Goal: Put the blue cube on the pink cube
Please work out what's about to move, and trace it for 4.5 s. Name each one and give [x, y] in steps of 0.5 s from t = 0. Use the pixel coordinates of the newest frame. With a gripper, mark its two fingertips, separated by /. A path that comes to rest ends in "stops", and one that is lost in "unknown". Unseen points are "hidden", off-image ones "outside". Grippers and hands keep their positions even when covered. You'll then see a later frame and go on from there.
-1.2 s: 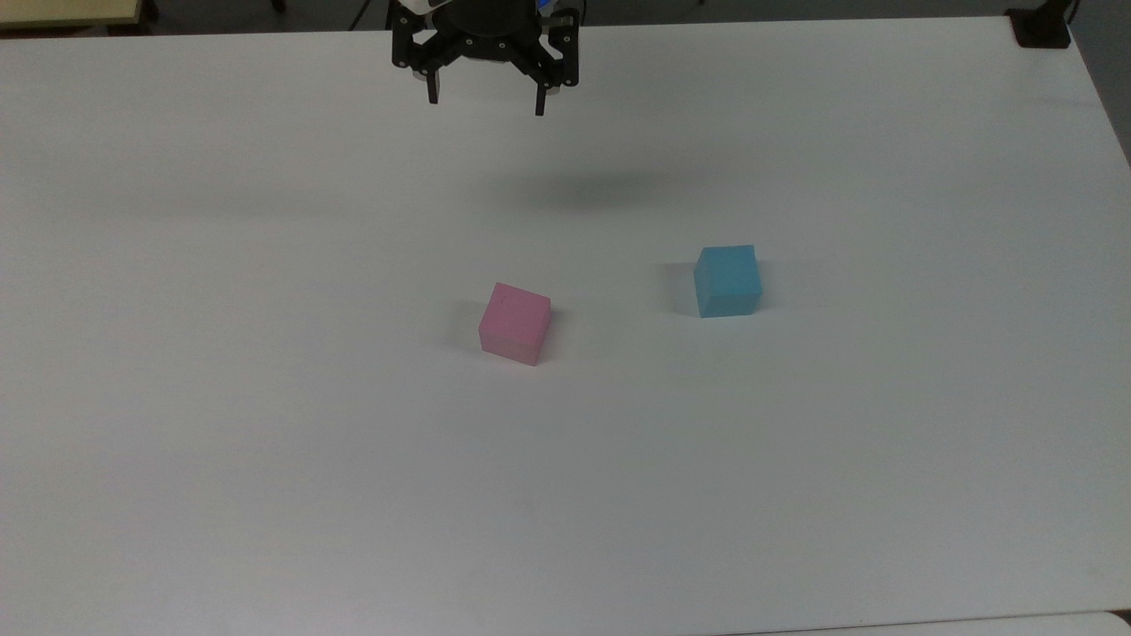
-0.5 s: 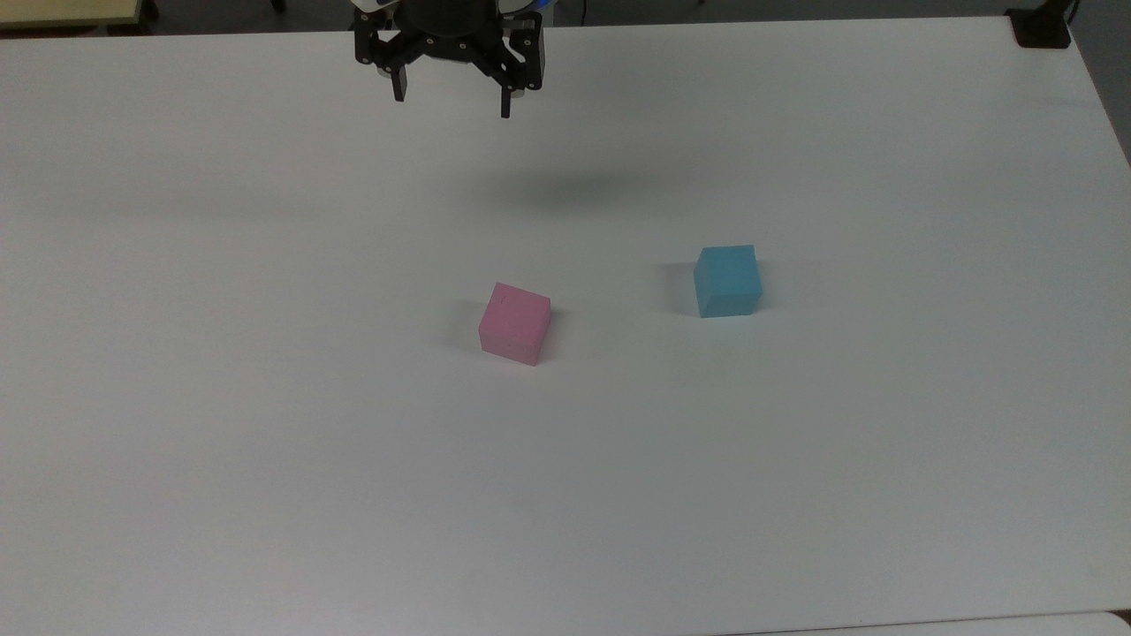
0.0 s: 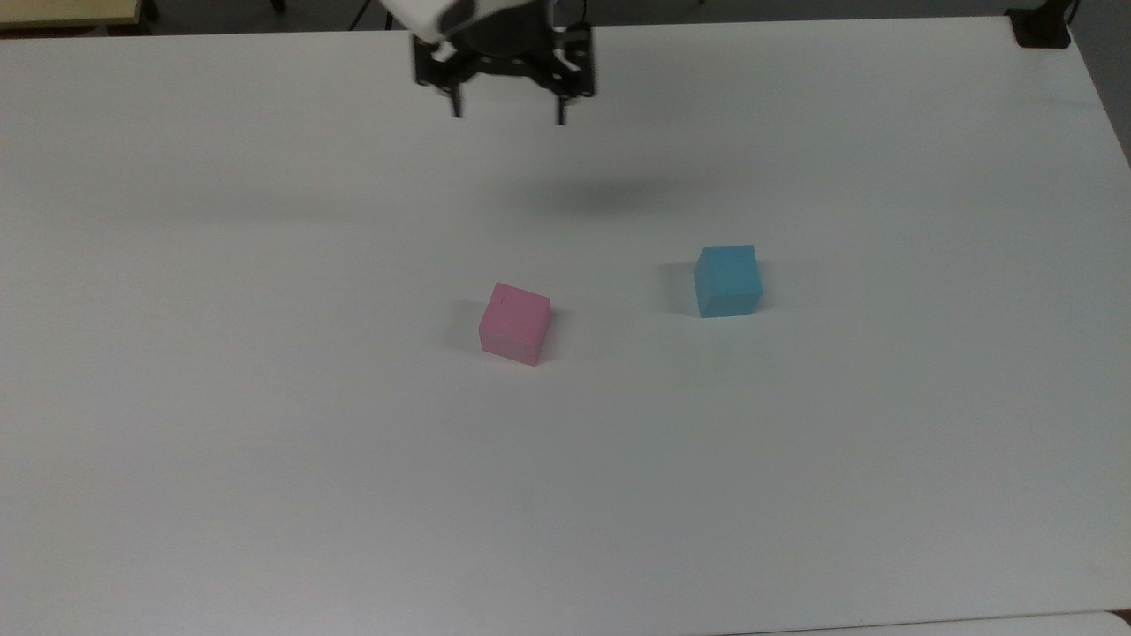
blue cube: [728, 281] [728, 281] [728, 281] [728, 279] [729, 281] [707, 282] [596, 279] [508, 280] [517, 285] [505, 291]
gripper: [466, 108]/[560, 117] [648, 176]/[733, 180] [673, 250]/[749, 257] [689, 256]/[768, 262] [707, 253]/[781, 257] [701, 266]/[744, 268] [562, 256]/[611, 257] [488, 259]/[536, 259] [491, 263]/[539, 263] [472, 266]/[555, 266]

